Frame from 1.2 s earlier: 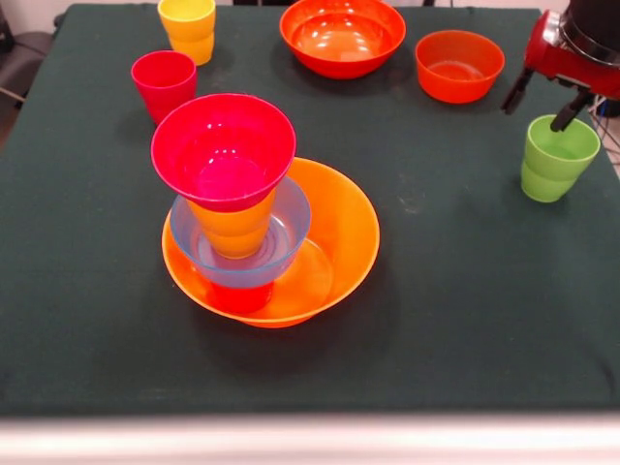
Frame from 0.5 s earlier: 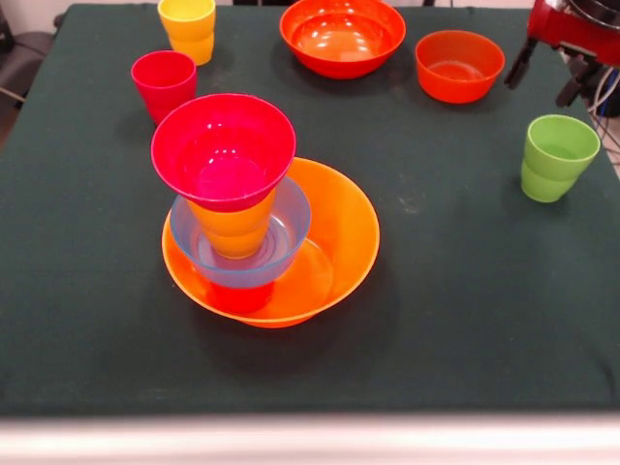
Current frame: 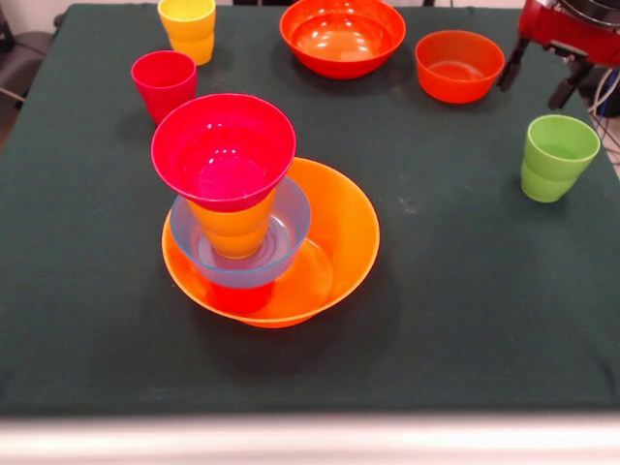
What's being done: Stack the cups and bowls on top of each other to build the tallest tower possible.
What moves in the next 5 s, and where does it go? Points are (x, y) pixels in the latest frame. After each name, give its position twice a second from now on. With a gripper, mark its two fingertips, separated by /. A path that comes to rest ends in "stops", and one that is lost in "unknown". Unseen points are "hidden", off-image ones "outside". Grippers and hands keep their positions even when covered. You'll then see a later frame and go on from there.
green cup: (558, 156) (558, 156) (558, 156) (549, 155) (544, 146) (545, 145) (554, 152) (559, 152) (556, 152) (560, 146) (584, 119)
gripper: (549, 110)/(511, 96) (542, 133)/(504, 119) (535, 137)/(499, 123) (537, 131)/(503, 119) (536, 133)/(503, 121) (521, 152)/(494, 142) (527, 158)/(527, 158) (528, 158)/(528, 158) (523, 156)/(523, 156) (523, 156)/(523, 156) (558, 124)/(558, 124)

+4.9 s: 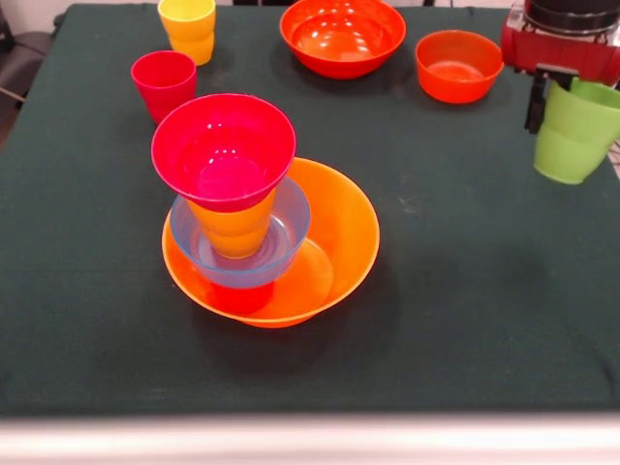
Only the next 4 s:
green cup: (577, 129) (599, 87) (564, 70) (530, 67) (540, 58) (536, 57) (507, 85) (477, 109) (465, 110)
gripper: (544, 138)/(544, 138) (578, 94)/(578, 94) (533, 80)/(533, 80) (494, 78)/(494, 78) (509, 69)/(509, 69) (504, 61)/(504, 61) (478, 93)/(478, 93) (447, 124)/(447, 124) (434, 114)/(434, 114)

